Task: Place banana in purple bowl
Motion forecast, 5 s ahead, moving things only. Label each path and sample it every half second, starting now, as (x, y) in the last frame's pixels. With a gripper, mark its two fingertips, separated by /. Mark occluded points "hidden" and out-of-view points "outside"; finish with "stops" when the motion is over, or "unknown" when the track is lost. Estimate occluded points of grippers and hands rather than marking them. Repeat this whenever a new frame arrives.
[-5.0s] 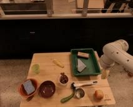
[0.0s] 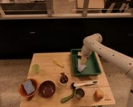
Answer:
robot's right gripper: (82, 63)/(82, 51) (80, 62)/(81, 50) (78, 62)/(78, 50) (76, 61)/(76, 51) (76, 61)/(75, 52) (75, 62)/(73, 51) (72, 64)/(71, 52) (68, 65)/(68, 54) (66, 66)/(66, 55) (64, 67)/(65, 56) (62, 67)/(64, 57)

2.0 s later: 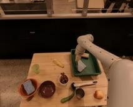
robot's right gripper: (76, 61)/(75, 52) (75, 62)/(73, 51) (72, 64)/(71, 52) (68, 65)/(68, 54) (66, 66)/(66, 55) (64, 67)/(65, 56) (62, 67)/(64, 57) (60, 68)/(62, 58) (59, 67)/(61, 59) (60, 64)/(60, 62) (60, 62)/(60, 61)

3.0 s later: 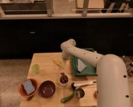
robot's right gripper: (62, 67)/(64, 57) (60, 68)/(62, 58) (59, 67)/(61, 59) (60, 64)/(60, 62) (60, 62)/(60, 61) (60, 60)/(60, 59) (61, 59)/(61, 58) (61, 59)/(61, 58) (61, 61)/(61, 59) (60, 62)/(59, 60) (58, 64)/(58, 62)

